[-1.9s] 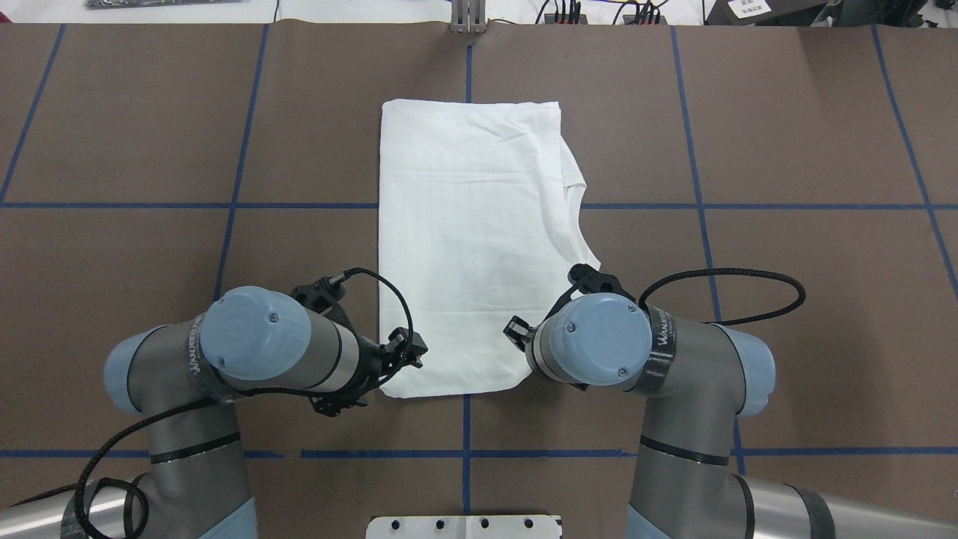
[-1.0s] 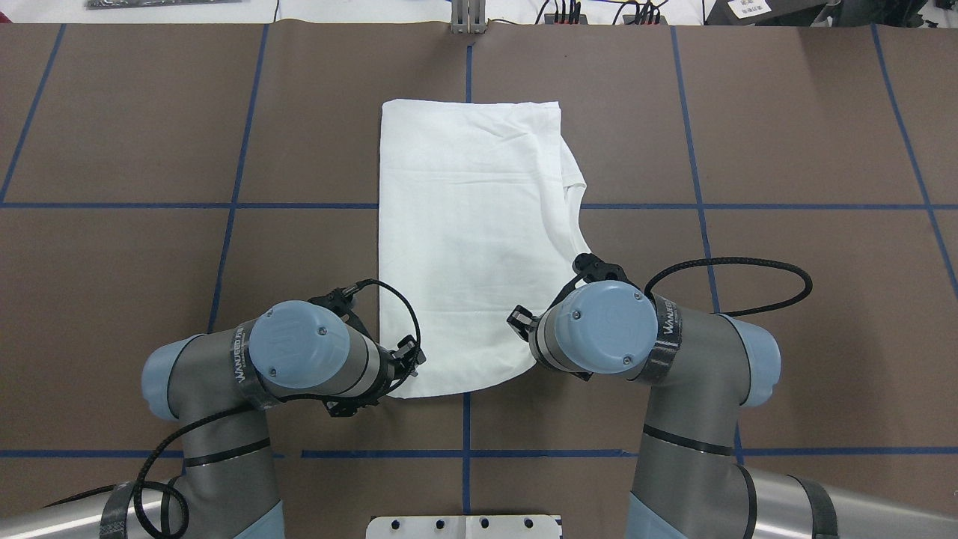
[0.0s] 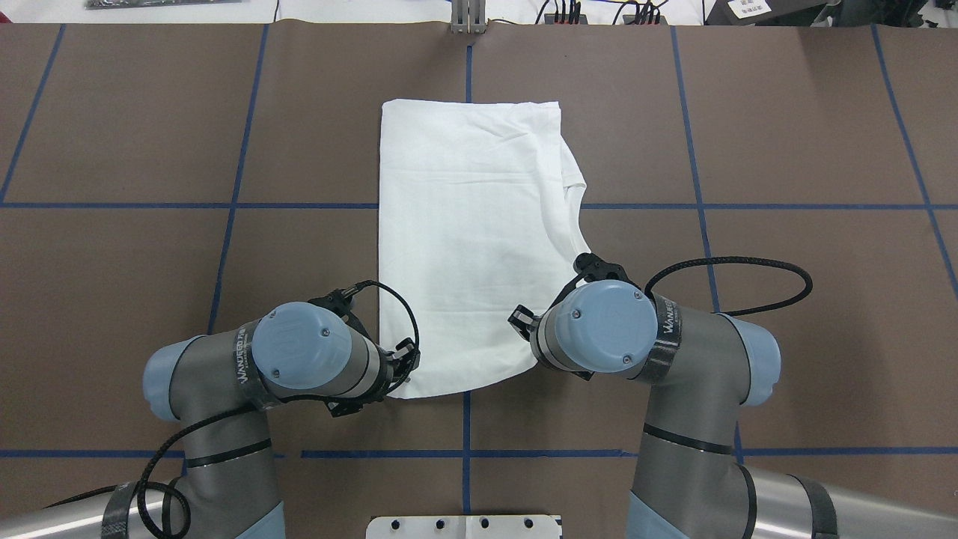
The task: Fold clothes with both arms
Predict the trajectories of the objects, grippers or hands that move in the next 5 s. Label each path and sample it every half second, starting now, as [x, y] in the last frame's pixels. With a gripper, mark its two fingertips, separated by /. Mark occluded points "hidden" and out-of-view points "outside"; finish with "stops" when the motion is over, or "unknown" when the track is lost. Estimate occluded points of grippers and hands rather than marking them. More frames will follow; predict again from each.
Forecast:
white garment: [476, 249] [476, 248] [476, 251] [476, 289] [473, 344] [470, 342] [471, 318] [472, 307] [471, 302] stops
robot's left gripper: [378, 394]/[406, 374] [391, 382]/[402, 375] [398, 367]/[399, 367] [382, 394]/[383, 393] [352, 459]/[354, 458] [357, 466]/[359, 465] [349, 369]/[351, 368] [354, 298]/[355, 298] [352, 267]/[354, 266] [373, 247]/[375, 247] [380, 230]/[380, 229]
robot's right gripper: [539, 345]/[542, 348] [540, 346]/[543, 348] [542, 349]/[545, 351] [541, 404]/[544, 406] [546, 468]/[550, 470] [545, 434]/[549, 437] [548, 351]/[552, 353] [543, 303]/[547, 305] [529, 267]/[533, 269] [523, 245]/[527, 247] [530, 247]/[533, 248]

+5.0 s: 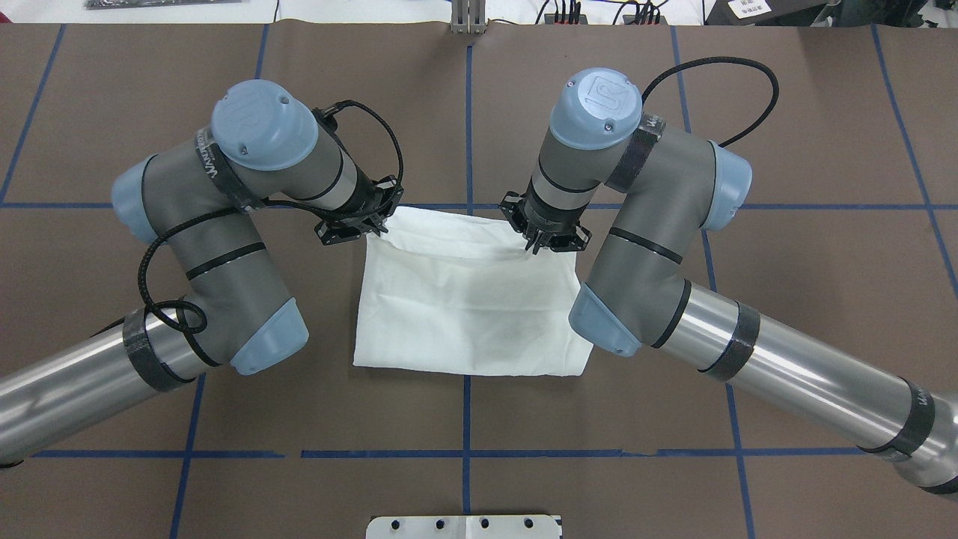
robot's left gripper: [380, 229]/[381, 229] [385, 223]/[386, 222] [360, 202]/[381, 186] [294, 176]/[347, 150] [145, 128]/[206, 121] outside/[16, 117] outside outside outside outside outside
robot's right gripper: [530, 247]/[534, 249] [531, 247]/[536, 250] [521, 226]/[559, 246] [536, 188]/[589, 213] [670, 135]/[726, 141] [844, 136]/[900, 129] outside outside outside outside outside

